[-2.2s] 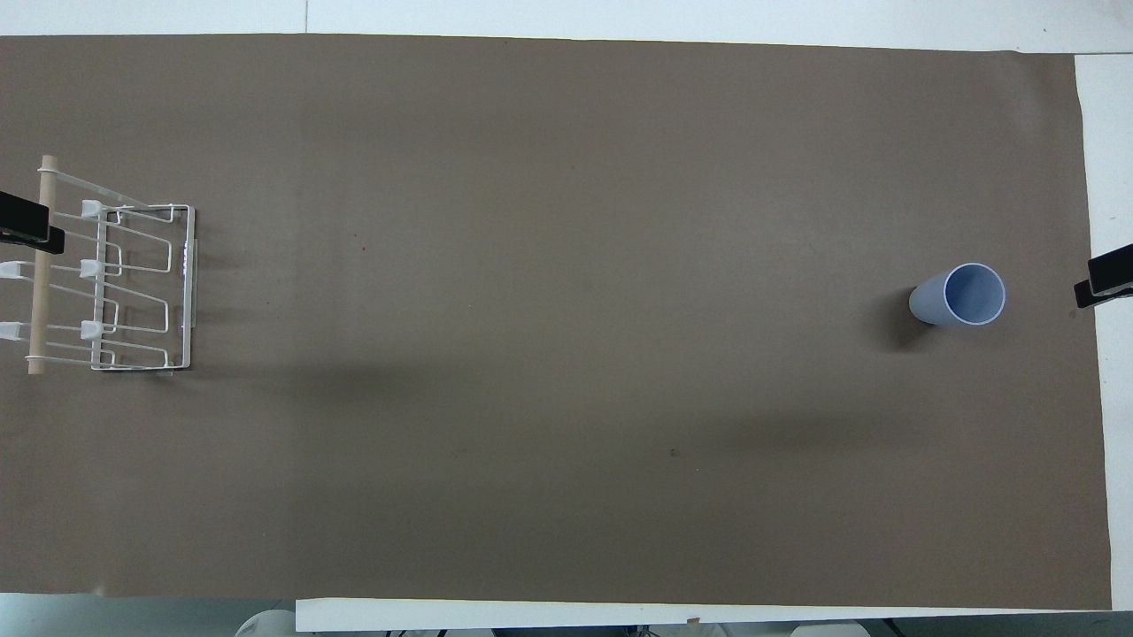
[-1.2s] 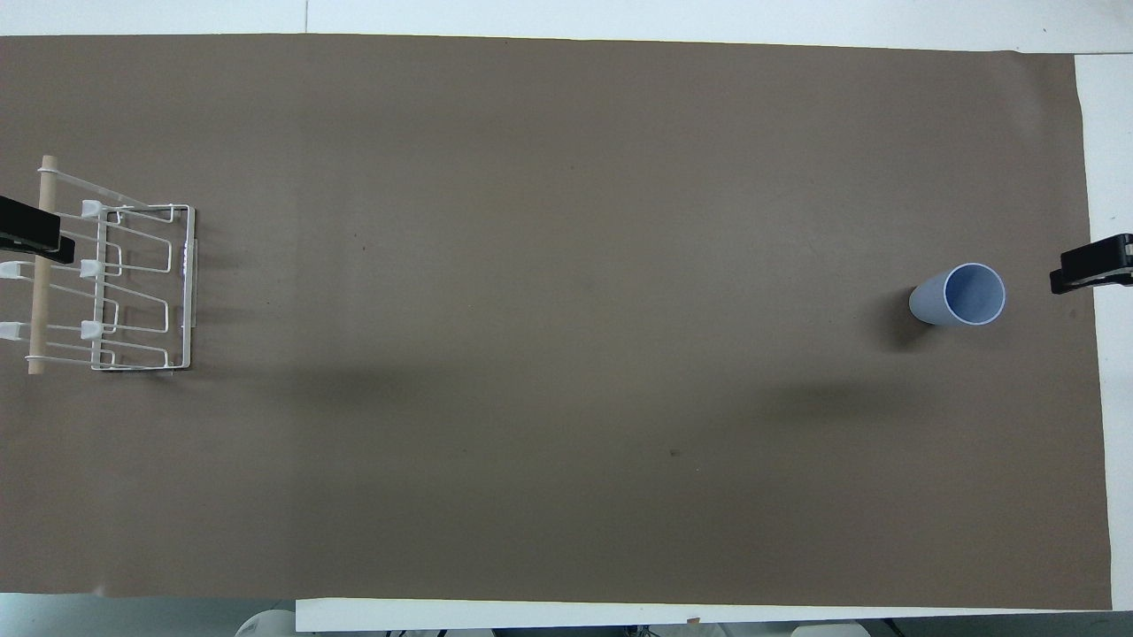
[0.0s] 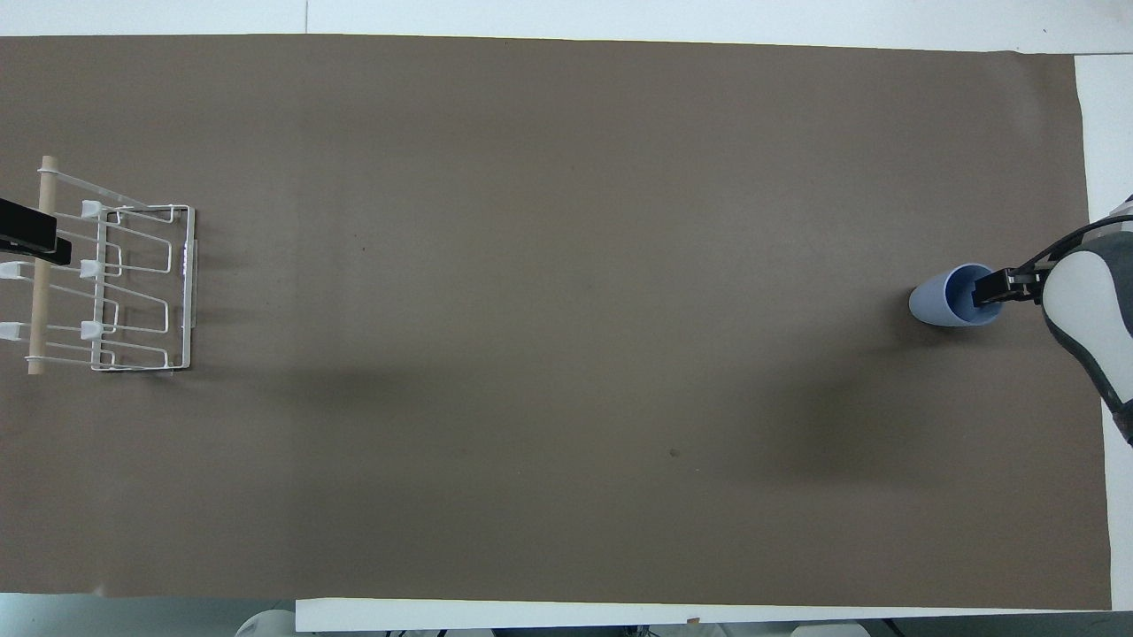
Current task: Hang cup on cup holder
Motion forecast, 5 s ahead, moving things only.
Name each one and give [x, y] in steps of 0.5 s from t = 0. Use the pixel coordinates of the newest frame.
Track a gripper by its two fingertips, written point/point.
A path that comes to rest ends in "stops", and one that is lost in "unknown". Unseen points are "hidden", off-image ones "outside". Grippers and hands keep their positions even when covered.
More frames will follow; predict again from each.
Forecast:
light blue cup: [958, 296] [958, 296] [958, 298] [962, 302] [948, 297] [767, 257] [621, 236] [565, 243] [537, 251] [525, 260] [515, 269]
robot's left gripper: [57, 252]/outside [57, 252]/outside [57, 252]/outside [58, 252]/outside [111, 280]/[23, 295] [219, 300]/[153, 342] [316, 284]/[278, 360] [336, 208]/[327, 306] [436, 204]/[436, 307] [504, 204]/[508, 300] [511, 227]/[513, 316]
robot's right gripper: [1033, 294]/[976, 296] [1015, 298]/[974, 300] [1005, 300]/[979, 301] [990, 300]/[986, 300] [979, 297]/[975, 297] [805, 267]/[803, 266] [656, 254]/[655, 252] [588, 266]/[587, 264] [565, 274]/[563, 271] [540, 291]/[538, 288] [540, 290]/[538, 288]

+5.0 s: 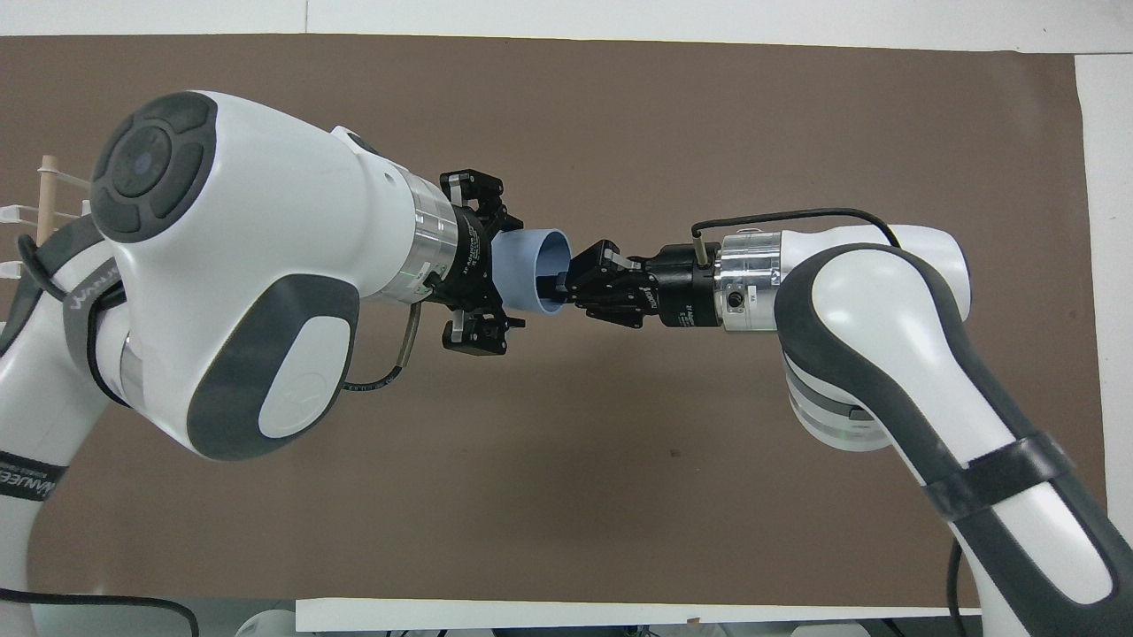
light blue cup: [515, 269] [518, 275] [520, 274] [540, 288] [522, 285] [390, 283] [246, 285] [122, 278] [79, 232] [71, 199] [65, 188]
robot's left gripper: [511, 227]/[513, 316] [524, 238]/[530, 315] [527, 237]/[533, 315] [546, 250]/[549, 325] [531, 251]/[533, 326] [387, 244]/[385, 317] [253, 281]/[239, 346] [148, 260]/[129, 320] [81, 210]/[65, 274] [79, 171]/[62, 233] [62, 166]/[48, 228]
robot's right gripper: [540, 291]/[538, 288] [543, 296]/[541, 294] [545, 296]/[543, 293] [553, 300]/[538, 280] [573, 308]/[543, 264] [692, 267]/[651, 237] [930, 269]/[862, 259] [1122, 287]/[1022, 284] outside/[1059, 303] stops

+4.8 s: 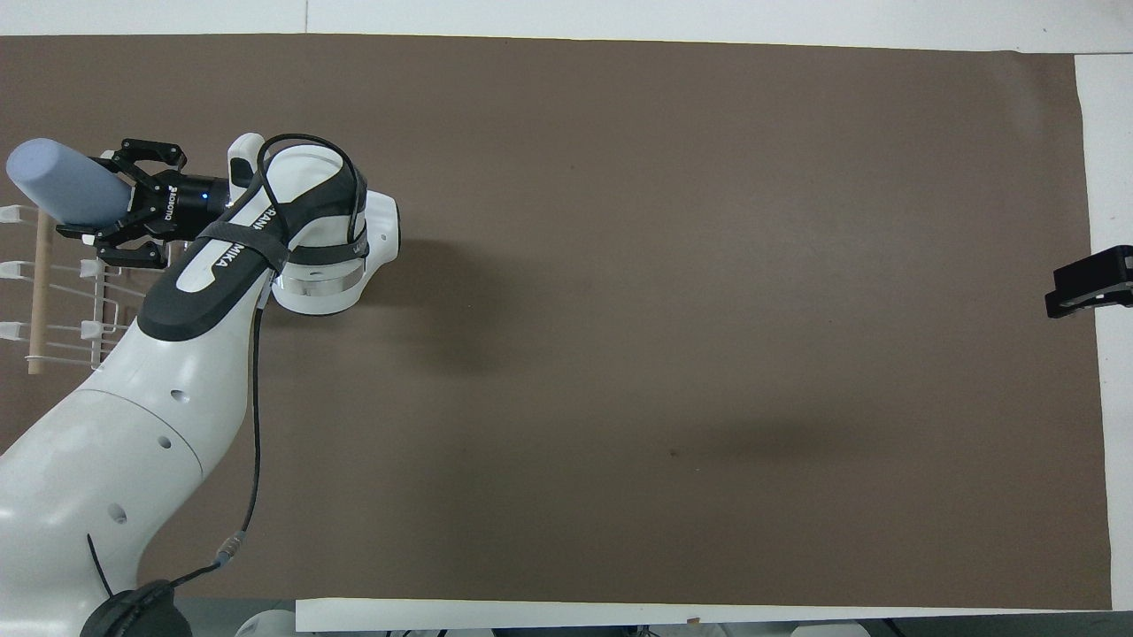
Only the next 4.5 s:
light blue cup: [69, 186] [60, 192] [119, 217] [124, 219] [124, 219] hidden [124, 219] stops
robot's left gripper: [69, 164]/[55, 226] [58, 170]/[45, 231] [70, 168]/[56, 230] [53, 128]/[42, 206] outside outside [3, 190]/outside [71, 194]/outside [122, 258]/[27, 265] [96, 284]/[3, 290]

